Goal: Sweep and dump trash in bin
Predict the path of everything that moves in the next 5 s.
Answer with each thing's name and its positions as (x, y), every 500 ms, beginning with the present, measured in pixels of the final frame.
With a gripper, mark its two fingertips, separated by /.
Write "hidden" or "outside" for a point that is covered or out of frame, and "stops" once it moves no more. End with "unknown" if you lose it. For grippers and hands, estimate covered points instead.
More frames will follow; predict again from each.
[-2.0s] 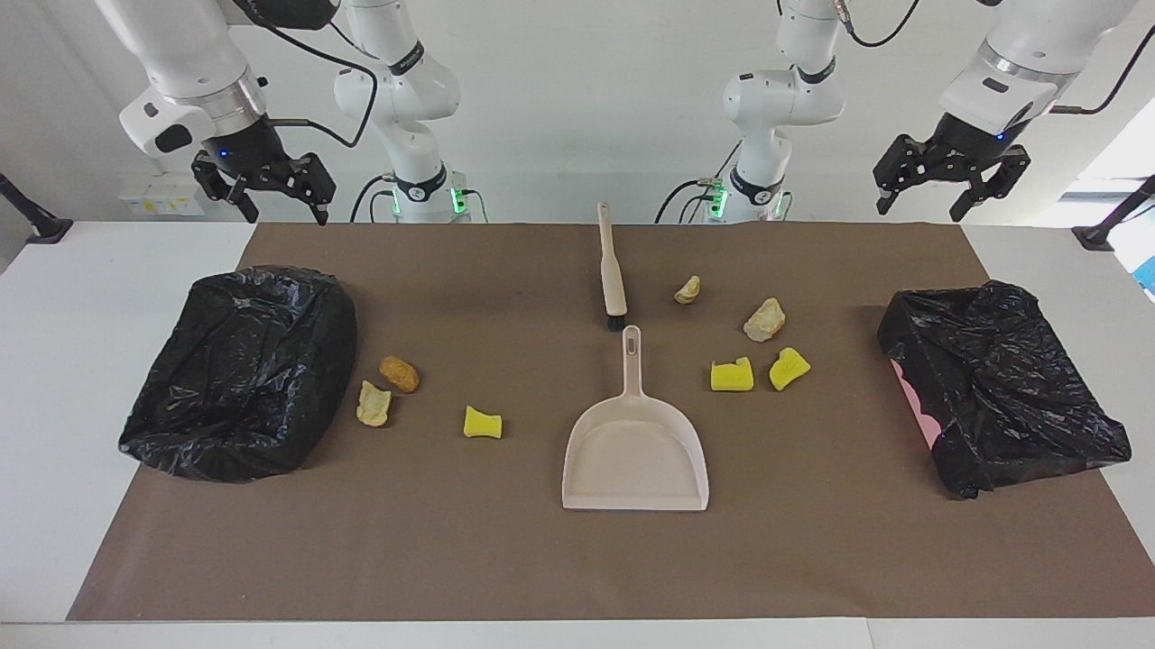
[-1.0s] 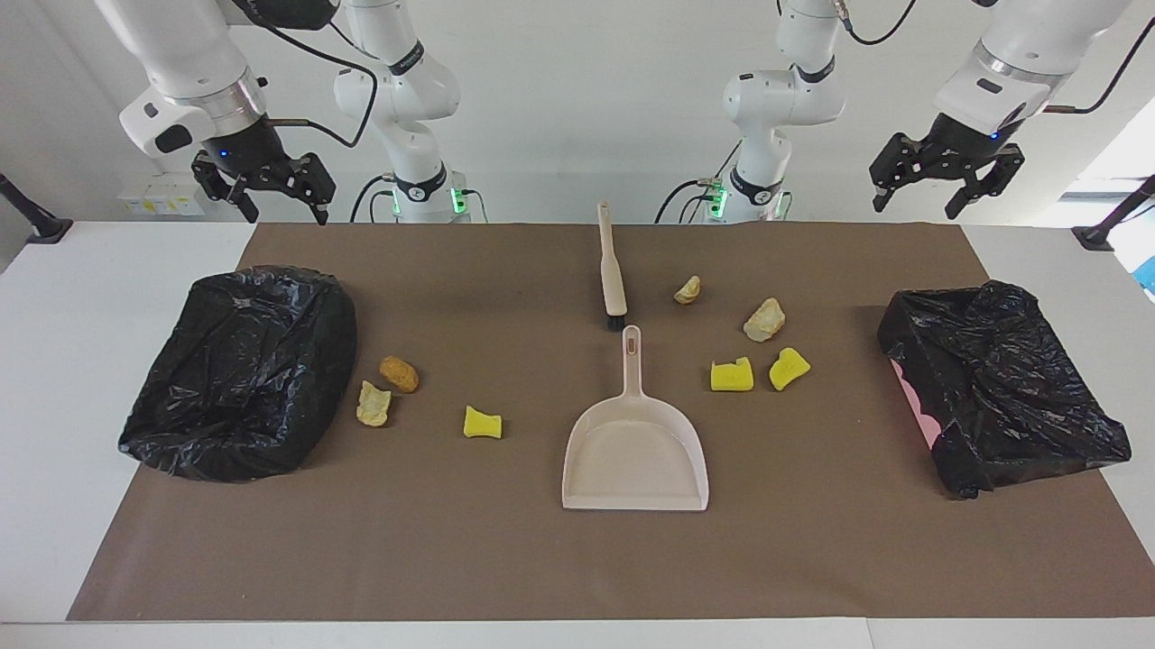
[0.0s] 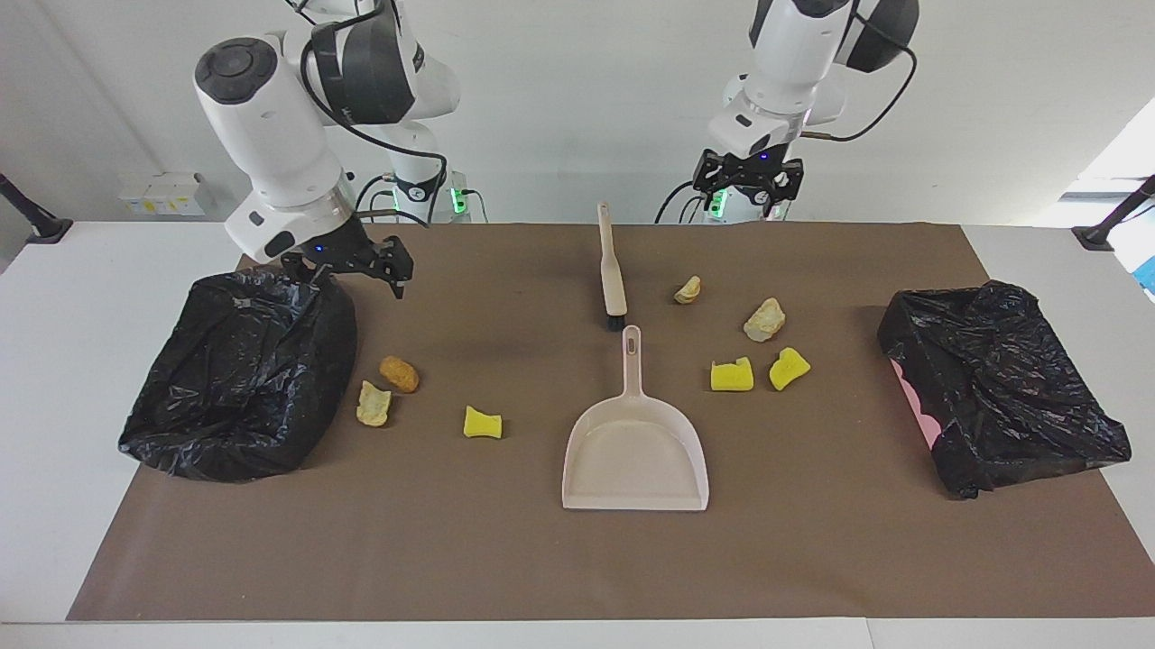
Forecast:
pale pink dustpan: (633, 445) (633, 445) (633, 445) (633, 445) (633, 445) (633, 445) (633, 445) (630, 446) (615, 432) (594, 410) (571, 368)
beige hand brush with black bristles: (612, 272) (612, 272) (612, 272) hidden hidden hidden hidden (660, 258) (678, 259) (688, 259) (705, 272)
robot's left gripper: (708, 207)/(762, 213) (634, 221)/(683, 225) (591, 221)/(634, 227) (586, 227)/(626, 234) (590, 234)/(615, 238) (597, 236)/(609, 238) (627, 229)/(639, 232) (673, 224)/(685, 230) (710, 225)/(719, 234) (726, 226)/(734, 236) (738, 239)/(746, 249)
robot's right gripper: (335, 297)/(398, 295) (413, 349)/(474, 350) (532, 378)/(589, 383) (587, 387)/(642, 390) (603, 376)/(654, 377) (608, 372)/(646, 371) (607, 370)/(643, 368) (614, 372)/(630, 371) (592, 352)/(610, 350) (533, 334)/(549, 326) (495, 327)/(505, 314)

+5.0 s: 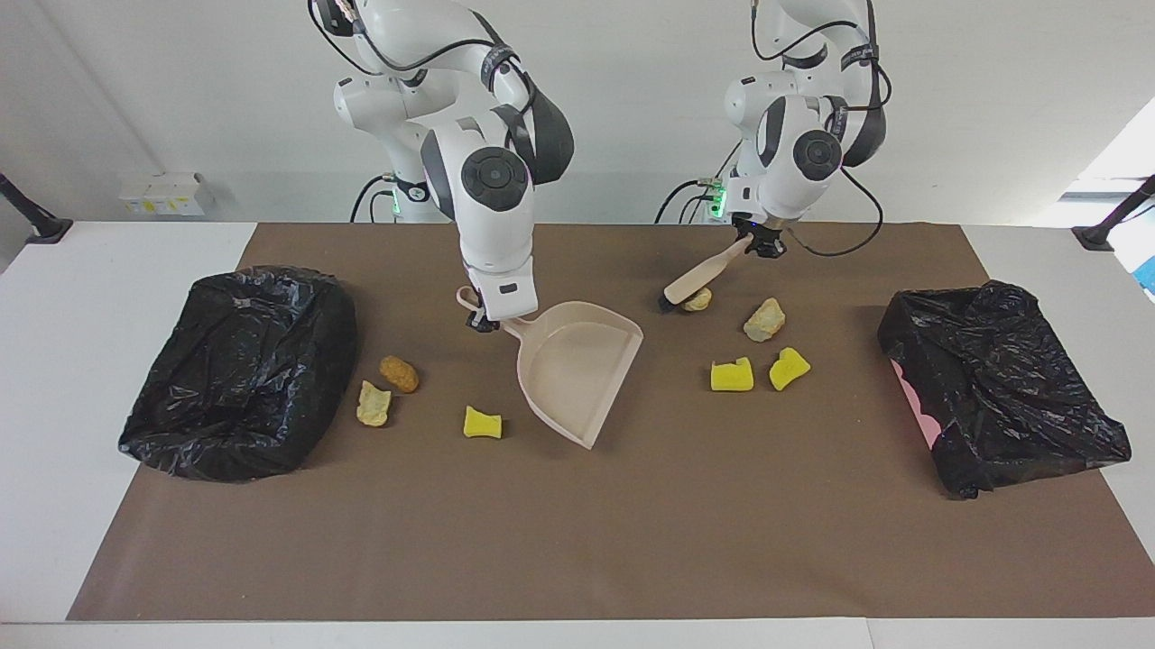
pale pink dustpan: (570, 366) (562, 347) (557, 334) (564, 330) (567, 330) (567, 330) (575, 330) stops
beige hand brush with black bristles: (706, 272) (726, 303) (768, 332) (822, 342) (841, 346) (789, 345) (723, 337) (665, 322) (644, 303) (712, 291) (787, 295)
yellow sponge piece: (731, 375) (731, 376) (734, 382) (734, 382) (734, 382) (721, 387) (679, 394) (649, 385) (641, 370) (664, 373) (664, 373)
yellow sponge wedge: (789, 368) (789, 368) (789, 368) (789, 368) (785, 368) (759, 369) (696, 361) (634, 343) (603, 331) stops
small tan food scrap: (697, 299) (720, 335) (741, 355) (738, 353) (738, 353) (728, 353) (683, 340) (637, 317) (608, 304) (619, 314) (619, 314)
robot's left gripper: (739, 241)/(747, 250) (756, 274)/(765, 283) (791, 292)/(802, 301) (829, 293)/(844, 297) (837, 291)/(852, 292) (782, 290)/(796, 291) (721, 288)/(734, 290) (658, 275)/(671, 277) (636, 252)/(649, 254) (699, 234)/(712, 234) (764, 240)/(777, 237)
robot's right gripper: (494, 326)/(503, 313) (486, 332)/(490, 317) (487, 329)/(488, 315) (499, 325)/(499, 311) (498, 325)/(499, 311) (499, 324)/(500, 310) (513, 320)/(515, 307) stops

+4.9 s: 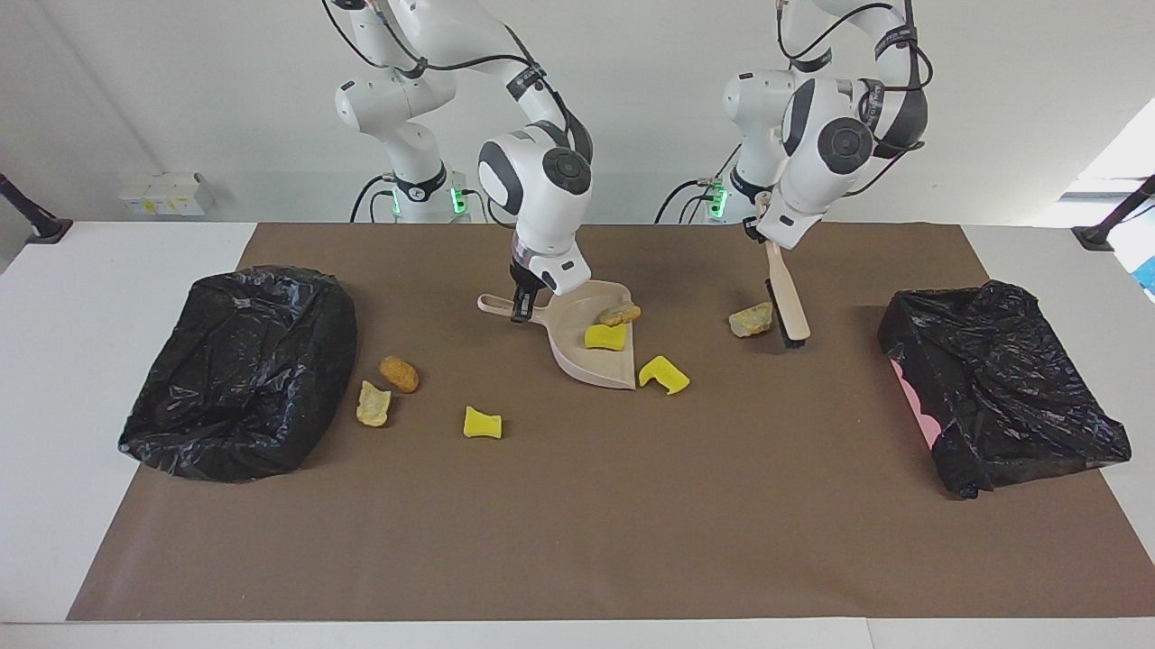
beige hand brush with black bristles: (785, 296) (803, 289) (775, 304) (754, 336) (718, 349) (676, 348) (630, 331) (609, 320) (637, 312) (669, 308) (683, 308)
yellow sponge piece: (664, 373) (664, 373) (664, 373) (664, 373) (664, 373) (645, 364) (600, 355) (578, 359) (592, 357) (605, 349) (615, 345)
yellow sponge wedge: (605, 335) (605, 335) (605, 335) (603, 339) (602, 340) (599, 339) (582, 335) (564, 334) (567, 332) (578, 328) (586, 325)
small tan food scrap: (619, 314) (619, 314) (619, 314) (617, 317) (616, 318) (615, 317) (600, 316) (587, 317) (597, 314) (607, 306) (615, 301)
large beige food scrap: (751, 319) (750, 319) (742, 326) (716, 343) (688, 341) (663, 333) (643, 323) (633, 321) (635, 321) (643, 317) (648, 316)
robot's left gripper: (758, 240)/(771, 237) (767, 244)/(778, 238) (736, 269)/(747, 264) (714, 300)/(724, 295) (690, 317)/(701, 313) (657, 308)/(670, 307) (619, 285)/(631, 287) (589, 275)/(602, 276) (617, 265)/(630, 264) (642, 266)/(654, 263) (654, 270)/(665, 266)

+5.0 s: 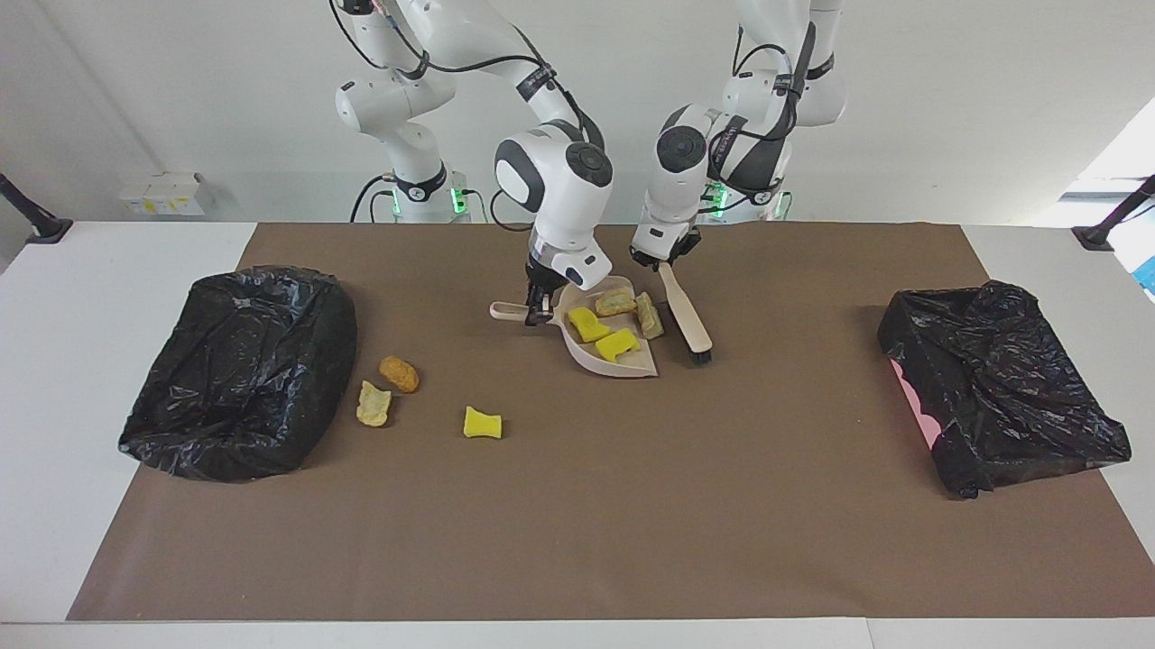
pale pink dustpan: (597, 324) (597, 325) (587, 332) (564, 338) (503, 341) (384, 341) (283, 325) (201, 313) (178, 318) (143, 301) (179, 306)
beige hand brush with black bristles: (684, 308) (644, 308) (638, 307) (664, 296) (641, 271) (623, 263) stops
yellow sponge piece: (615, 344) (608, 347) (595, 354) (571, 363) (510, 370) (385, 373) (280, 356) (197, 341) (189, 351) (176, 338) (229, 344)
yellow sponge wedge: (587, 324) (582, 323) (571, 329) (550, 334) (489, 337) (369, 337) (266, 322) (180, 307) (162, 313) (150, 300) (205, 308)
small tan food scrap: (615, 301) (593, 299) (585, 303) (566, 306) (507, 307) (395, 306) (296, 291) (213, 278) (196, 284) (192, 280) (235, 287)
large beige food scrap: (648, 315) (620, 316) (610, 323) (592, 327) (534, 328) (416, 328) (315, 315) (230, 304) (217, 316) (233, 319) (262, 315)
robot's left gripper: (653, 270)/(665, 266) (617, 266)/(629, 265) (614, 262)/(626, 260) (641, 252)/(653, 251) (626, 232)/(638, 231) (603, 227)/(615, 226) (601, 227)/(613, 226) (603, 226)/(614, 225) (593, 225)/(628, 227) (643, 248)/(693, 254) (763, 253)/(822, 263)
robot's right gripper: (531, 324)/(530, 312) (530, 325)/(530, 312) (518, 330)/(518, 317) (495, 337)/(496, 323) (424, 345)/(426, 329) (295, 345)/(300, 329) (192, 325)/(199, 309) (88, 301)/(96, 286) (79, 313)/(84, 296) (25, 281)/(30, 265) (65, 290)/(69, 274)

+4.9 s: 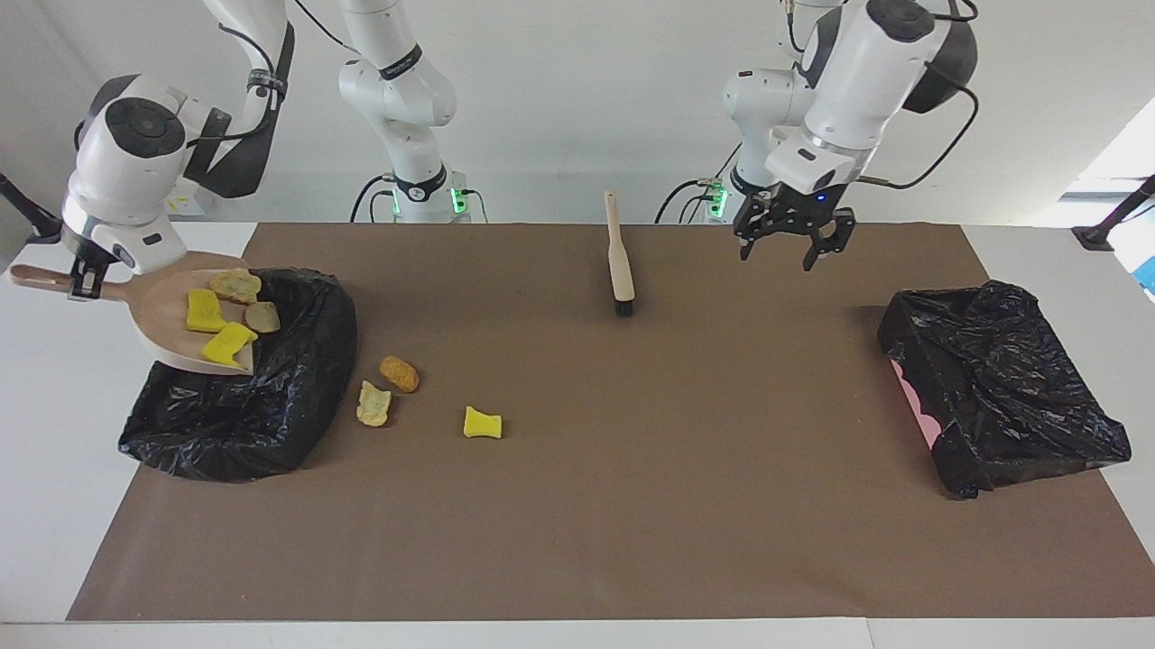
pale pink dustpan: (182, 308) (159, 290) (165, 287) (201, 287) (287, 298) (395, 333) (498, 381) (556, 417) (590, 434) (614, 443) (614, 443)
yellow sponge piece: (227, 344) (241, 341) (250, 348) stops
yellow sponge wedge: (206, 310) (202, 296) (235, 299) (256, 301) (263, 308) stops
small tan food scrap: (235, 285) (240, 307) stops
large beige food scrap: (262, 315) (262, 316) (274, 318) (281, 319) hidden (294, 319) stops
robot's left gripper: (749, 256)/(807, 266) (840, 213)/(906, 224) (866, 221)/(934, 230) (866, 214)/(934, 223) stops
robot's right gripper: (73, 295)/(77, 278) (52, 267)/(56, 250) (33, 249)/(39, 233) (99, 264)/(103, 247) (184, 281)/(188, 266) (307, 320)/(313, 305) (419, 352)/(429, 339) (500, 353)/(515, 345) (571, 362)/(587, 360) (602, 367)/(623, 367) (575, 333)/(626, 330)

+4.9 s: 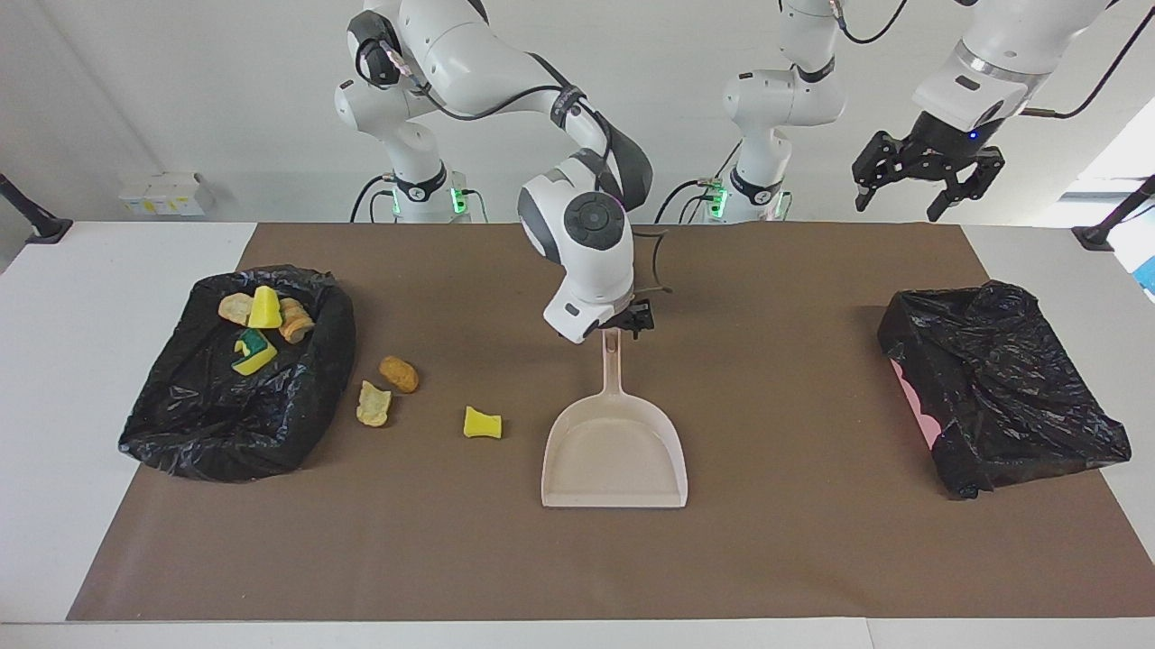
pale pink dustpan: (614, 443) (614, 443) (614, 443) (614, 443) (614, 443) (614, 443) (614, 443) (614, 443) (621, 435) (618, 418) (613, 401)
beige hand brush with black bristles: hidden hidden (619, 261) (619, 261) hidden hidden (543, 296) (509, 310) (435, 338) (376, 349) (354, 358)
robot's left gripper: (864, 206)/(931, 215) (832, 220)/(900, 232) (733, 270)/(795, 285) (637, 324)/(693, 333) (598, 342)/(650, 349) (594, 361)/(644, 365) (598, 368)/(629, 370) (606, 370)/(622, 371) (637, 356)/(654, 361) (665, 349)/(679, 359) (679, 349)/(688, 362)
robot's right gripper: (580, 339)/(631, 335) (568, 280)/(618, 276) (595, 249)/(639, 246) (595, 235)/(634, 231) (608, 232)/(625, 230) (609, 228)/(620, 229) (576, 245)/(588, 247) (519, 265)/(531, 267) (447, 289)/(460, 291) (359, 299)/(373, 301) (358, 307)/(372, 308)

